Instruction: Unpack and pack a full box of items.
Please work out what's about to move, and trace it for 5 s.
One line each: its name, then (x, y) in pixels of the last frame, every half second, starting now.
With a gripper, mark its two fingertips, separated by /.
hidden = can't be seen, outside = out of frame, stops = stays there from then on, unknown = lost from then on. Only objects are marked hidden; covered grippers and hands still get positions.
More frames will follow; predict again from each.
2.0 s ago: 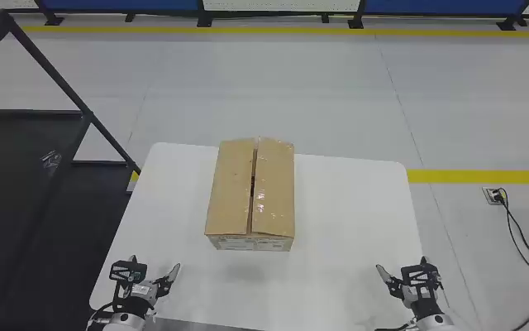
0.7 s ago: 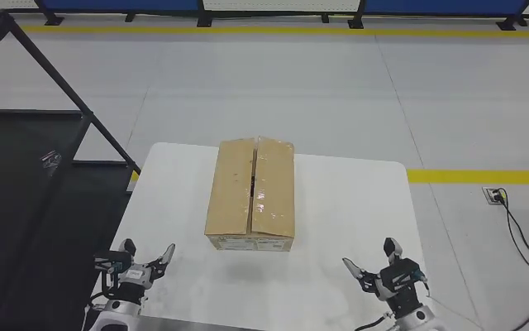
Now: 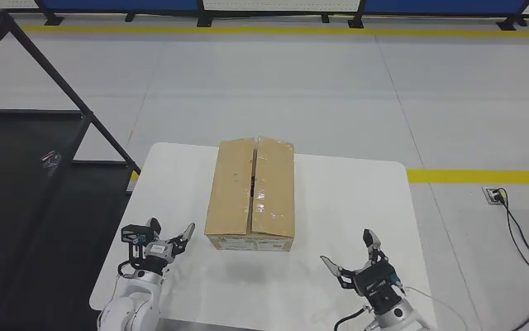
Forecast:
brown cardboard box: (251, 195) (254, 195) (262, 195) (269, 194) (275, 193) (278, 191) stops
robot's left gripper: (150, 221)/(194, 225) (168, 215)/(211, 221) (189, 215)/(230, 226) (211, 214)/(252, 230) (221, 215)/(261, 234) (242, 216)/(281, 240) (243, 215)/(282, 241) (165, 215)/(211, 226) (153, 217)/(201, 227) stops
robot's right gripper: (318, 260)/(368, 230) (309, 268)/(356, 233) (311, 270)/(357, 235) (311, 270)/(356, 235) (314, 270)/(360, 236) (322, 270)/(368, 237) (332, 269)/(377, 242) (306, 239)/(340, 220) (307, 229)/(334, 218) (308, 212)/(319, 215) (302, 211)/(308, 213)

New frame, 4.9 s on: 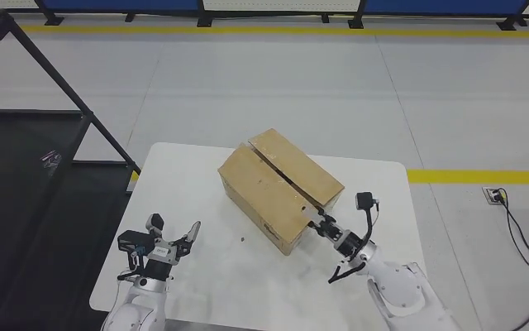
brown cardboard box: (280, 190) (280, 190) (281, 195) (282, 203) (284, 204) (284, 204) (285, 202) (287, 196) (288, 191) stops
robot's left gripper: (151, 215)/(200, 223) (152, 214)/(200, 222) (142, 211)/(191, 214) (140, 210)/(189, 212) (143, 211)/(191, 212) (147, 209)/(195, 212) (143, 210)/(191, 212) (138, 211)/(187, 212) (141, 210)/(189, 212) stops
robot's right gripper: (304, 209)/(309, 212) (294, 214)/(302, 212) (297, 215)/(297, 215) (304, 227)/(304, 227) (314, 232)/(324, 221) (305, 278)/(343, 250) (287, 267)/(329, 246) (300, 245)/(342, 234) (314, 231)/(353, 225) (323, 224)/(357, 220) (326, 216)/(354, 210)

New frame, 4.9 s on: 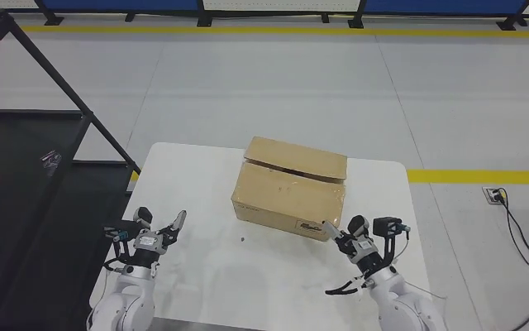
brown cardboard box: (289, 189) (289, 189) (289, 189) (289, 189) (289, 189) (287, 198) (284, 209) (286, 209) (290, 210) (294, 211) (297, 211)
robot's left gripper: (140, 209)/(186, 212) (145, 199)/(190, 202) (149, 195)/(192, 197) (146, 196)/(189, 197) (146, 195)/(190, 196) (144, 195)/(187, 195) (150, 197)/(193, 199) (173, 199)/(214, 206) (195, 198)/(234, 211) (208, 204)/(247, 223) (187, 202)/(227, 215)
robot's right gripper: (322, 223)/(355, 218) (353, 195)/(364, 188) (350, 192)/(355, 186) (342, 186)/(341, 184) (331, 196)/(332, 194) (322, 210)/(322, 210) (318, 225)/(318, 225) (356, 231)/(346, 211) (395, 225)/(372, 204) stops

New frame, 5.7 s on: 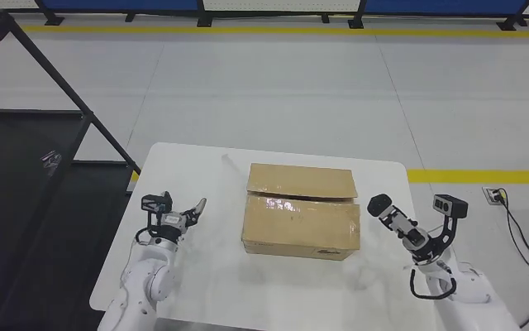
robot's left gripper: (163, 193)/(207, 200) (196, 173)/(236, 192) (208, 162)/(245, 183) (185, 159)/(228, 172) (162, 178)/(207, 185) (154, 193)/(199, 198) (163, 197)/(206, 205) (172, 188)/(212, 203) (158, 175)/(201, 185) (135, 187)/(181, 188) (118, 201)/(165, 195)
robot's right gripper: (398, 217)/(373, 198) (413, 223)/(386, 204) (424, 228)/(396, 209) (422, 223)/(393, 205) (410, 216)/(382, 199) (404, 214)/(377, 197) (398, 213)/(371, 196) (394, 212)/(368, 195) (398, 216)/(372, 199) (390, 214)/(366, 197) (386, 213)/(363, 197)

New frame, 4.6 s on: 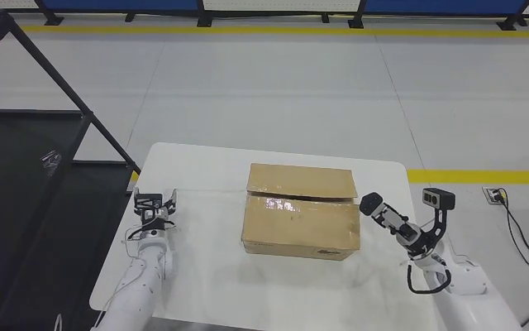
brown cardboard box: (301, 212) (301, 212) (301, 212) (301, 212) (301, 212) (301, 212) (296, 212) (288, 212) stops
robot's left gripper: (130, 190)/(177, 190) (117, 204)/(163, 197) (98, 214)/(145, 197) (106, 197)/(151, 183) (133, 191)/(173, 198) (139, 189)/(167, 189) (142, 191)/(163, 191) (140, 191)/(161, 190) (138, 192)/(161, 189) (159, 205)/(188, 213) (156, 194)/(182, 197)
robot's right gripper: (388, 213)/(364, 197) (386, 214)/(363, 198) (387, 216)/(363, 199) (403, 206)/(365, 194) (415, 197)/(372, 191) (389, 193)/(367, 204) (370, 195)/(352, 206) (361, 197)/(344, 206) (378, 196)/(354, 202) (375, 198)/(349, 204) (382, 205)/(346, 211)

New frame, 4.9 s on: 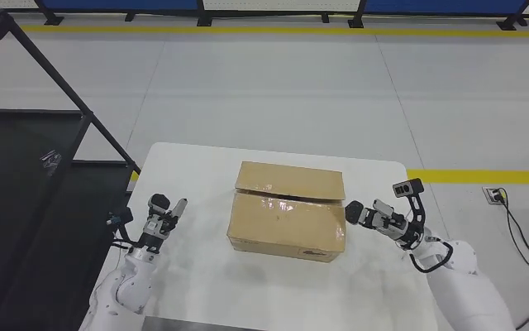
brown cardboard box: (288, 212) (288, 212) (288, 212) (287, 214) (286, 226) (285, 228) (285, 228) (285, 224) (286, 221) stops
robot's left gripper: (158, 196)/(185, 200) (158, 192)/(185, 195) (166, 197)/(194, 203) (176, 198)/(202, 209) (200, 218)/(222, 246) (206, 225)/(229, 253) (206, 222)/(231, 248) (207, 221)/(231, 246) stops
robot's right gripper: (378, 202)/(346, 208) (369, 206)/(347, 210) (363, 205)/(337, 211) (379, 235)/(338, 240) (348, 254)/(325, 258) (356, 225)/(326, 235) (342, 196)/(323, 213) (330, 156)/(320, 172) (324, 142)/(316, 157) (316, 130)/(312, 151) (305, 125)/(319, 149)

